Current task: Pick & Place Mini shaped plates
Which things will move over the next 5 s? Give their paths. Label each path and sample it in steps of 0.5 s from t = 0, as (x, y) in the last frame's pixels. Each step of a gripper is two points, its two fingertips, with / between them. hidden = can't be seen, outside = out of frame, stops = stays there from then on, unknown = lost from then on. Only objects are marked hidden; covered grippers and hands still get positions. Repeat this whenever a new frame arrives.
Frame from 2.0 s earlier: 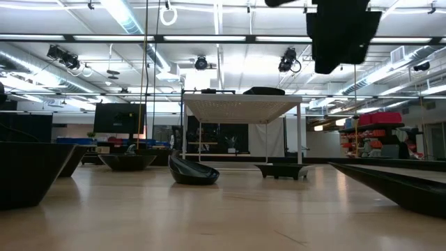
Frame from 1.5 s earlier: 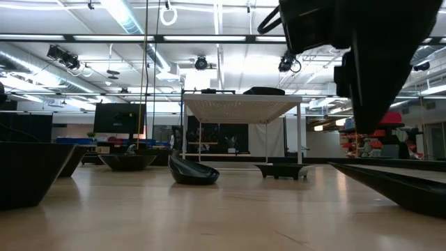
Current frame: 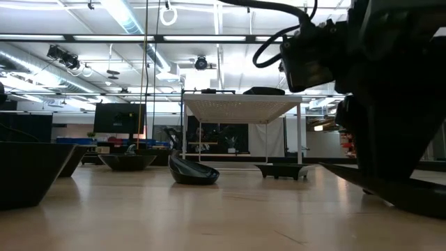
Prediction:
black boat-shaped mini plate: (406, 191) (403, 190) (401, 190) (374, 135) (236, 32) (202, 20) (211, 45) (220, 64) (224, 73) (223, 82) (223, 86)
robot's right gripper: (397, 187)/(378, 191) (398, 191)/(389, 193) (395, 184)/(393, 185) (355, 139)/(355, 140) (245, 37)/(246, 38) (194, 18)/(194, 19) (215, 51)/(215, 52) (222, 65)/(222, 65) (225, 74)/(225, 74) (222, 83)/(223, 83) (222, 86)/(222, 86)

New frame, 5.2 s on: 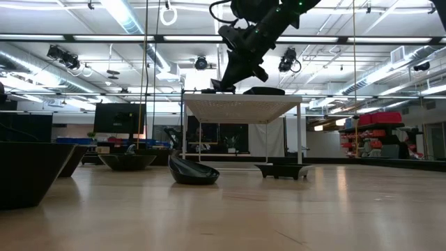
robot's right gripper: (222, 86)/(222, 86) (221, 85)/(223, 87) (221, 78)/(224, 81) (242, 64)/(245, 68) (281, 73)/(283, 78) (321, 100)/(324, 105) (324, 113)/(329, 120) (312, 133)/(331, 147) (291, 123)/(316, 140) (301, 137)/(320, 148) (304, 156)/(321, 164)

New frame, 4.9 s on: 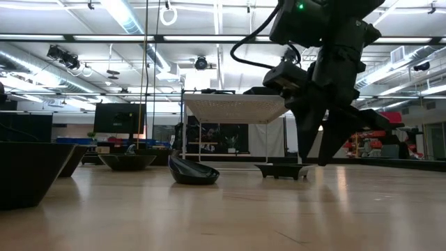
black footed mini plate: (282, 171) (283, 171) (283, 171) (276, 171) (267, 170) (254, 164) (226, 122) (195, 73) (182, 48) (199, 62) (211, 70)
robot's right gripper: (303, 155)/(321, 163) (299, 156)/(316, 164) (302, 169)/(319, 175) (298, 168)/(307, 172) (292, 165)/(293, 165) (287, 159)/(287, 160) (250, 120)/(250, 120) (203, 61)/(203, 61) (196, 43)/(196, 43) (210, 59)/(210, 59) (218, 67)/(218, 67)

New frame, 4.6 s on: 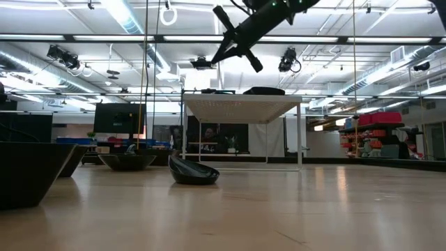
black footed mini plate: (202, 65) (213, 72) (215, 81) (212, 91) (213, 93) hidden hidden hidden hidden hidden hidden
robot's right gripper: (212, 61)/(212, 61) (220, 69)/(220, 69) (223, 73)/(223, 73) (217, 86)/(217, 86) (220, 90)/(220, 90) (217, 94)/(217, 94) (217, 96)/(217, 96) (217, 96)/(217, 97) (215, 94)/(219, 98) (209, 84)/(213, 90) (206, 80)/(209, 85)

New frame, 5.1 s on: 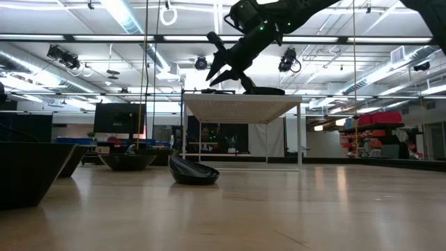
robot's right gripper: (206, 80)/(210, 84) (212, 56)/(215, 61) (211, 37)/(213, 41) (200, 5)/(202, 11) outside outside/(228, 3) outside outside outside (259, 36)/(255, 55) (225, 39)/(224, 63)

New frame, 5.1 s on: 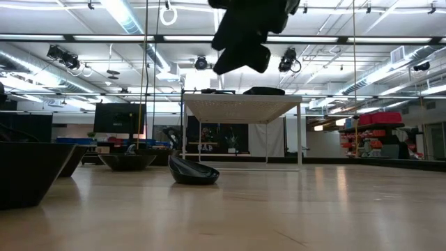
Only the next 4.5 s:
robot's right gripper: (222, 44)/(222, 68) (216, 87)/(218, 104) (208, 96)/(211, 111) (222, 50)/(220, 61) (274, 50)/(274, 51) (318, 47)/(318, 47) (353, 20)/(352, 20) (382, 17)/(382, 17) outside outside

